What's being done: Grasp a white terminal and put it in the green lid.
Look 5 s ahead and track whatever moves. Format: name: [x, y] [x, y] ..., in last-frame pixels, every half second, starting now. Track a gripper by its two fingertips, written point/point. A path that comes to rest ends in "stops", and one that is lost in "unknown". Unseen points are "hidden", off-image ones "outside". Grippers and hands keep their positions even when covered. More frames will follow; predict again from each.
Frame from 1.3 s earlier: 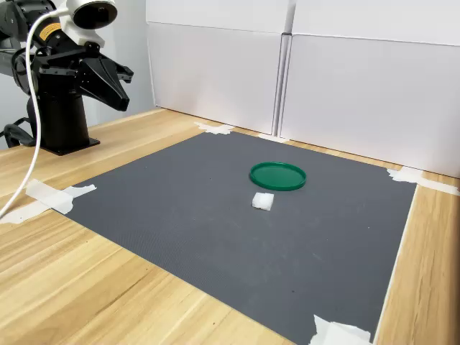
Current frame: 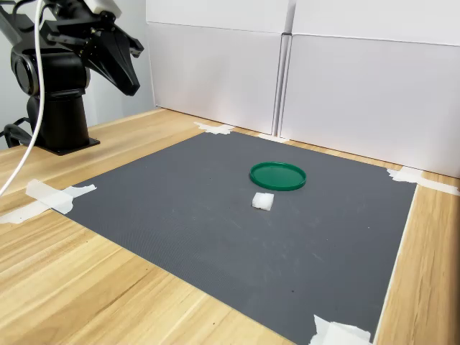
gripper: [135, 94]/[135, 94] [171, 110]/[171, 110] [235, 81]/[235, 81] [239, 109]/[247, 114] [254, 117]/[280, 130] [257, 161]/[283, 183] [270, 180]/[296, 204] [267, 187]/[291, 213] [266, 189]/[285, 212] [264, 193]/[279, 212] [263, 193]/[279, 213]

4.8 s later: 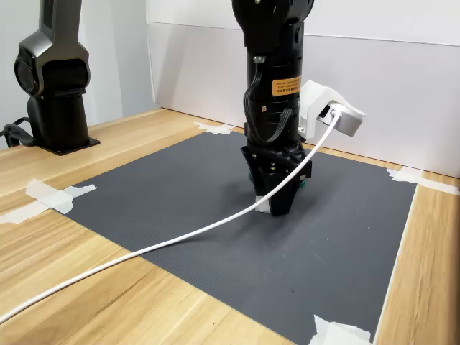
white terminal block: [266, 203] [267, 204] [270, 200] [277, 183] [288, 149] [286, 140] [273, 155] [276, 168] [277, 175] stops
gripper: [263, 193]/[279, 212] [266, 194]/[282, 213] [265, 196]/[276, 209] [277, 175]/[290, 187] [286, 139]/[303, 146] [284, 137]/[301, 143] [267, 150]/[284, 158] [271, 139]/[297, 148] [281, 52]/[281, 51] [151, 60]/[151, 60] unknown

